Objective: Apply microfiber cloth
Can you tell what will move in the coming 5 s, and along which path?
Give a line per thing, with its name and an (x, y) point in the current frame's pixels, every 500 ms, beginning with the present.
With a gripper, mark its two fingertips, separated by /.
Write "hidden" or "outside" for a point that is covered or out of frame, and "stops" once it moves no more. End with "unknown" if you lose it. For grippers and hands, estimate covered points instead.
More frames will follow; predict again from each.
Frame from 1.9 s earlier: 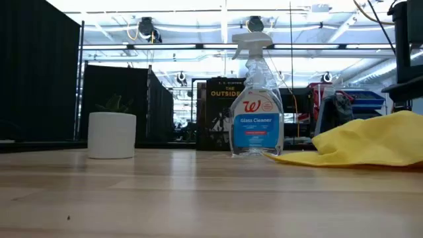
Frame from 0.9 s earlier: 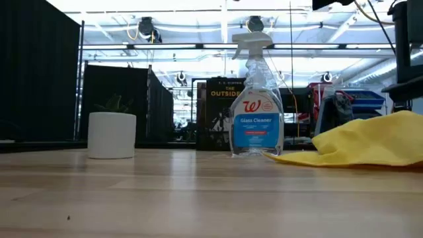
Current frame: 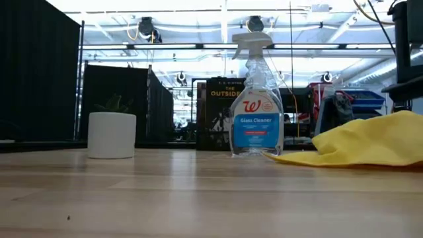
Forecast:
pink smartphone: hidden hidden hidden (258, 5) (249, 20) (243, 15) (238, 19) (225, 10) (212, 9) (203, 43) (202, 74)
left gripper: outside outside outside outside (226, 10)/(223, 13) (227, 2)/(225, 20) (223, 10)/(221, 22) outside outside outside (210, 46)/(207, 59)
right gripper: outside outside outside (272, 2)/(273, 8) (260, 8)/(261, 26) (252, 2)/(254, 21) (251, 9)/(252, 25) outside outside outside (277, 89)/(281, 92)

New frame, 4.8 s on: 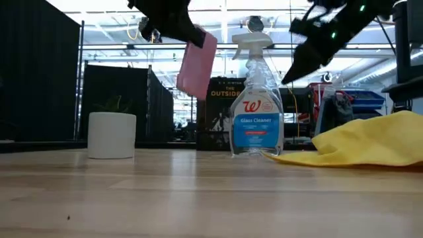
pink smartphone: (197, 63) (210, 92) (219, 92) (217, 87) (211, 74) (208, 55) (209, 59) (227, 54) (238, 44) (248, 33) (252, 30)
glass cleaner spray bottle: (256, 102) (250, 100) (256, 95) (266, 91) (271, 90) (271, 90) (271, 90) (270, 89) (268, 89) (266, 88) (272, 89)
left gripper: (204, 34)/(201, 47) (220, 64)/(216, 77) (231, 61)/(226, 75) (233, 50)/(226, 66) (227, 38)/(220, 54) (219, 23)/(214, 39) (220, 29)/(215, 44) (235, 24)/(231, 39) (243, 15)/(240, 27) (251, 6)/(249, 16) (252, 4)/(251, 13)
right gripper: (282, 83)/(286, 83) (270, 98)/(274, 105) (270, 95)/(274, 103) (282, 79)/(285, 86) (284, 55)/(287, 62) (276, 26)/(280, 34) (271, 13)/(274, 24) (253, 5)/(264, 13) (253, 5)/(265, 13) (254, 6)/(265, 13) (263, 10)/(272, 16)

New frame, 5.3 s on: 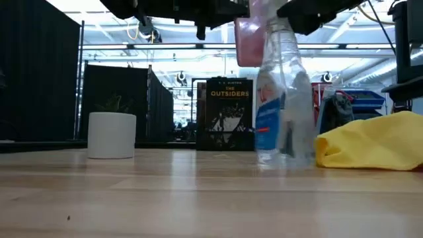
pink smartphone: (251, 30) (245, 26) (231, 32) (204, 55) (194, 102) (200, 157) (205, 200) stops
glass cleaner spray bottle: (284, 91) (297, 88) (303, 90) (305, 91) (305, 91) (305, 91) (299, 92) (268, 95) (237, 98) (231, 99) (231, 99)
yellow microfiber cloth: (379, 143) (387, 144) (389, 145) (390, 145) (390, 145) (390, 145) (389, 145) (384, 146) (379, 148) (374, 153) (368, 155)
left gripper: (249, 7)/(249, 17) (242, 4)/(242, 15) (234, 3)/(232, 15) (221, 22)/(212, 31) (211, 48)/(197, 63) (207, 71)/(188, 99) (206, 89)/(185, 126) (216, 89)/(201, 115) (226, 89)/(216, 104) (183, 124)/(173, 132) (135, 180)/(81, 188)
right gripper: (277, 13)/(282, 19) (295, 15)/(297, 21) (310, 23)/(314, 29) (324, 44)/(328, 49) (334, 62)/(337, 66) (341, 73)/(345, 76) (348, 85)/(353, 89) (356, 104)/(363, 108) (363, 123)/(372, 128) (380, 144)/(399, 160) (378, 154)/(389, 166)

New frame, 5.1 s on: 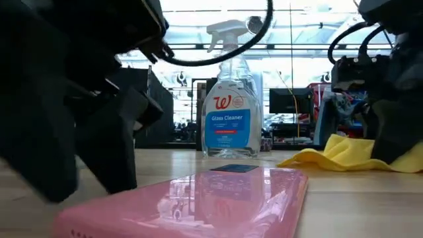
pink smartphone: (205, 200) (334, 202) (344, 201) (354, 200) (360, 199) (360, 197) (350, 194) hidden hidden (364, 195) (370, 192)
yellow microfiber cloth: (367, 155) (370, 156) (373, 135) (375, 115) (375, 115) (372, 146) (352, 161) (338, 168) (319, 163) (320, 161) (370, 174)
left gripper: (126, 192)/(61, 200) (250, 202)/(221, 229) (273, 185)/(253, 203) (296, 169)/(284, 178) (313, 158)/(306, 163) (321, 158)/(314, 163) (324, 158)/(317, 163) (324, 159)/(317, 164) (325, 159)/(318, 164) (327, 159)/(321, 165) (329, 159)/(322, 165)
right gripper: (377, 155)/(385, 165) (382, 157)/(390, 163) (377, 153)/(386, 160) (373, 148)/(382, 157) (374, 149)/(384, 159) (383, 158)/(393, 168) (363, 160)/(375, 170) (343, 159)/(356, 169) (348, 156)/(364, 166) (352, 156)/(369, 166) (366, 156)/(379, 167)

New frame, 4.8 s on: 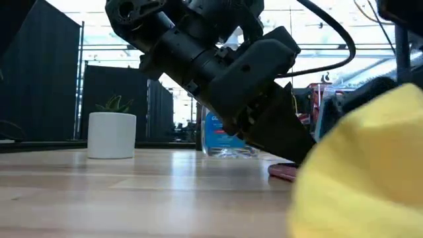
pink smartphone: (370, 193) (370, 191) (370, 188) (370, 187) (370, 190) (370, 193) hidden hidden (397, 194) stops
yellow microfiber cloth: (383, 175) (350, 171) (394, 145) (372, 129) (378, 106) (390, 94) (372, 135) (357, 169) hidden hidden (403, 38)
left gripper: (329, 159)/(322, 165) (329, 159)/(322, 165) (330, 159)/(324, 166) (330, 159)/(324, 166) (330, 159)/(324, 166) (331, 160)/(324, 166) (329, 162)/(322, 168) (329, 164)/(322, 170) (339, 153)/(331, 160) (351, 132)/(342, 142) (373, 140)/(364, 152)
right gripper: (380, 162)/(393, 172) (344, 148)/(357, 160) (390, 148)/(402, 158) (361, 133)/(373, 143) outside outside outside (350, 152)/(364, 162) outside outside outside

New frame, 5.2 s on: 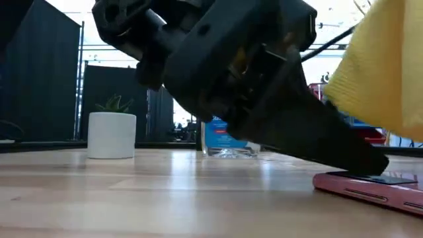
pink smartphone: (401, 194) hidden (400, 192) (391, 191) (383, 190) (383, 190) (383, 190) (387, 190) (394, 189) stops
yellow microfiber cloth: (393, 73) (367, 172) hidden hidden (403, 136) (400, 145) (399, 145) (399, 148) stops
left gripper: (387, 161)/(379, 174) (385, 163)/(377, 175) (370, 165)/(363, 175) (334, 124)/(328, 134) (295, 75)/(287, 91) (291, 74)/(284, 95) (305, 132)/(298, 145) (332, 176)/(323, 187) (346, 174)/(337, 185) (348, 173)/(339, 185) (350, 173)/(340, 185)

